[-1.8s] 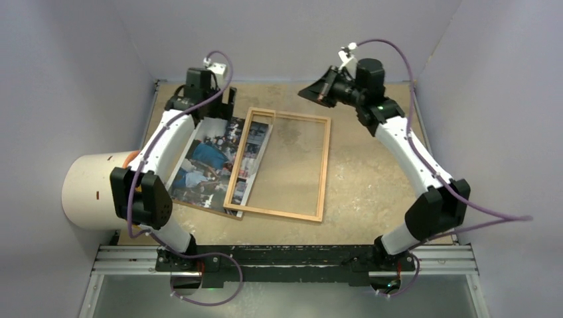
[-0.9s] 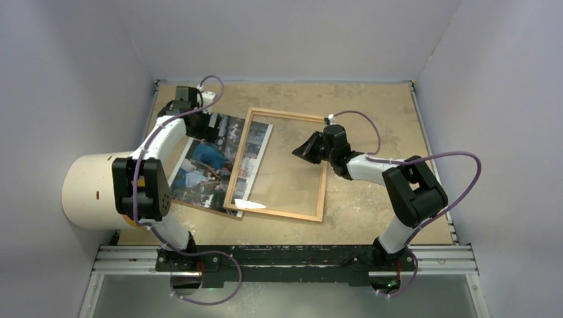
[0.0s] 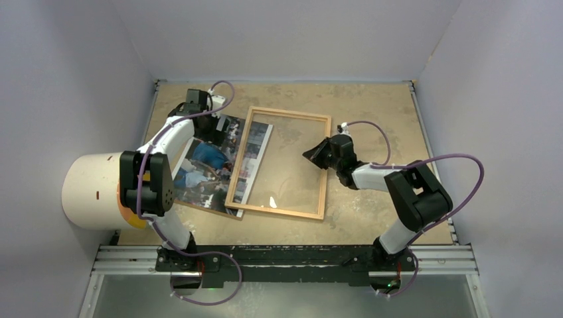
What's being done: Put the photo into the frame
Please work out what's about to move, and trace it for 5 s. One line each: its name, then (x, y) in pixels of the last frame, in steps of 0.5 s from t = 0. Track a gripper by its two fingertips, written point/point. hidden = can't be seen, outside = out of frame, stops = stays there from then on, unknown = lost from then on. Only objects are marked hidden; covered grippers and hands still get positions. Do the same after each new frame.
robot's left gripper: (200, 135)/(222, 143) (202, 139)/(225, 148) (204, 144)/(226, 153) (206, 145)/(227, 154) (208, 147)/(229, 156) (211, 146)/(231, 156) (213, 146)/(233, 156) stops
robot's right gripper: (304, 153)/(304, 153) (306, 152)/(306, 152) (307, 153)/(307, 153) (306, 150)/(306, 150) (307, 151)/(307, 151) (308, 152)/(308, 152) (310, 150)/(310, 150) (309, 150)/(309, 150) (305, 146)/(306, 147) (300, 144)/(315, 151) (302, 146)/(321, 154)

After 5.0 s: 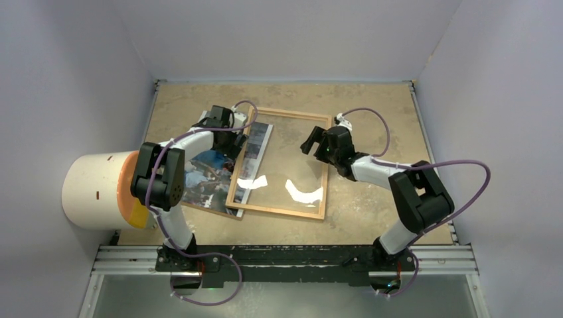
wooden picture frame: (282, 162) (282, 162) (282, 162) (283, 162) (284, 162) (284, 162) (289, 164) (304, 166) (313, 167) stops
clear plastic sheet: (282, 162) (282, 162) (282, 162) (283, 162) (284, 162) (284, 162) (289, 164) (304, 166) (313, 167) stops
robot's left gripper: (217, 146)/(236, 156) (217, 146)/(236, 156) (217, 146)/(236, 156) (217, 146)/(236, 156) (217, 146)/(236, 156) (217, 146)/(236, 156) (222, 145)/(240, 156) (243, 146)/(258, 160) (250, 147)/(265, 162) (254, 142)/(270, 158) (180, 102)/(204, 112)
robot's right gripper: (302, 146)/(321, 154) (304, 148)/(324, 155) (308, 147)/(329, 154) (307, 159)/(323, 163) (309, 169)/(322, 173) (307, 171)/(321, 174) (320, 147)/(336, 153) (343, 147)/(358, 157) (351, 151)/(367, 164) (357, 140)/(374, 153) (257, 130)/(278, 134)

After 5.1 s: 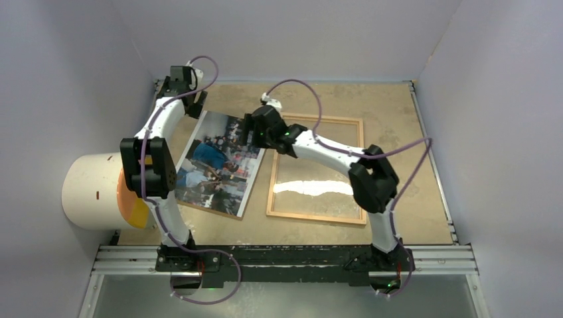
robot's left gripper: (167, 104)/(191, 113) (160, 122)/(182, 132) (160, 126)/(182, 135) (169, 131)/(190, 139) (174, 134)/(195, 143) (169, 136)/(190, 144) (172, 137)/(191, 145) (173, 137)/(192, 145) (173, 137)/(192, 145) (173, 137)/(192, 145) (172, 131)/(193, 139)
robot's right gripper: (242, 138)/(263, 141) (245, 149)/(265, 152) (257, 143)/(275, 148) (258, 132)/(275, 138) (262, 126)/(277, 134) (262, 129)/(275, 136) (258, 133)/(272, 138) (257, 135)/(271, 138) (254, 136)/(272, 138) (253, 157)/(271, 159) (257, 131)/(275, 135)

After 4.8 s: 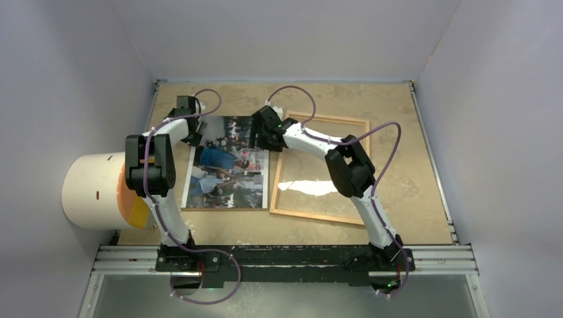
robot's right gripper: (253, 146)/(271, 148) (258, 127)/(275, 131) (257, 121)/(275, 125) (256, 115)/(271, 117) (253, 115)/(268, 116) (250, 123)/(266, 119) (239, 135)/(254, 128) (246, 131)/(265, 129) (253, 143)/(271, 143) (252, 147)/(269, 151) (258, 146)/(270, 151)

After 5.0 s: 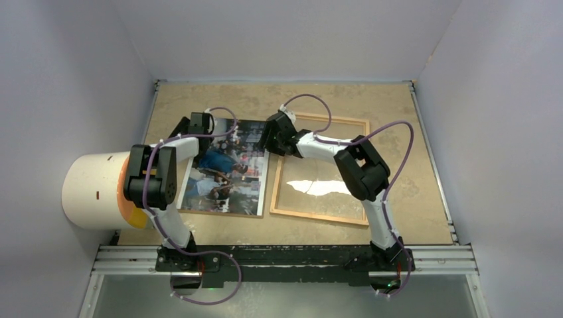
robot's left gripper: (172, 140)/(190, 152) (172, 140)/(191, 152) (180, 139)/(199, 151) (193, 147)/(212, 159) (183, 136)/(203, 148) (182, 139)/(202, 151) (182, 139)/(201, 152) (180, 139)/(200, 152) (175, 136)/(195, 149) stops
robot's right gripper: (258, 147)/(270, 151) (259, 164)/(275, 167) (251, 183)/(264, 185) (257, 181)/(266, 182) (256, 160)/(273, 162) (264, 145)/(277, 148) (268, 141)/(271, 142) (273, 141)/(273, 141) (281, 144)/(281, 144) (276, 133)/(279, 134) (271, 141)/(282, 144)

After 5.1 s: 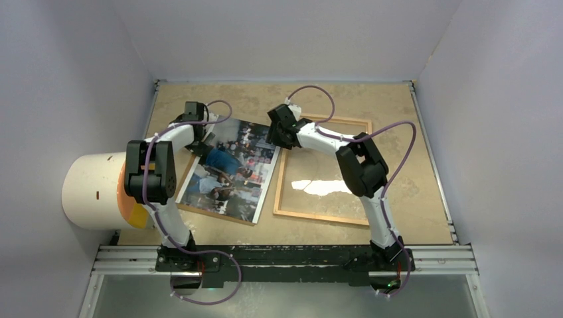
wooden picture frame: (325, 168) (336, 170) stops
clear plastic sheet: (325, 168) (336, 170) stops
colour photo print: (230, 168) (230, 167) (230, 167) (229, 167) (238, 163) (267, 152) (279, 151) stops
robot's left gripper: (174, 140)/(193, 153) (174, 140)/(193, 152) (174, 139)/(193, 152) (175, 139)/(194, 152) (175, 139)/(194, 152) (180, 139)/(200, 152) (181, 139)/(201, 152) (197, 134)/(216, 148) (205, 137)/(223, 152) stops
robot's right gripper: (271, 141)/(282, 144) (281, 139)/(293, 145) (276, 130)/(285, 136) (278, 137)/(278, 137) (277, 128)/(277, 128) (299, 106)/(299, 106) (385, 63)/(385, 63) (331, 140)/(341, 149) (323, 139)/(332, 147) (320, 143)/(328, 150) (316, 143)/(321, 149)

